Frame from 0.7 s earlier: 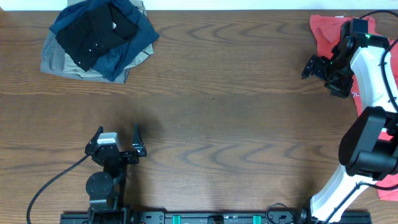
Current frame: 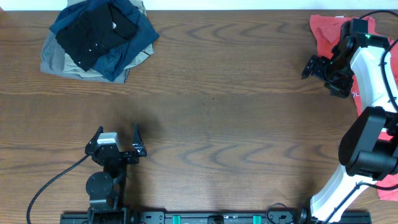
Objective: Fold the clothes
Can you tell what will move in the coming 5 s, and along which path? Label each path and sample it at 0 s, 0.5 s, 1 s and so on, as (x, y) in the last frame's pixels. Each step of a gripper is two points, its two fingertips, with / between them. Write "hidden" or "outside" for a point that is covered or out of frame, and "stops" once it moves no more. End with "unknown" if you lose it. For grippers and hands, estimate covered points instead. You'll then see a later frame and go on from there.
robot's right gripper: (304, 78)/(330, 92) (296, 66)/(325, 80) (276, 57)/(314, 62) (290, 84)/(326, 90) (283, 127)/(314, 125) (294, 122)/(326, 121) (287, 123)/(320, 119) (284, 127)/(316, 123) stops

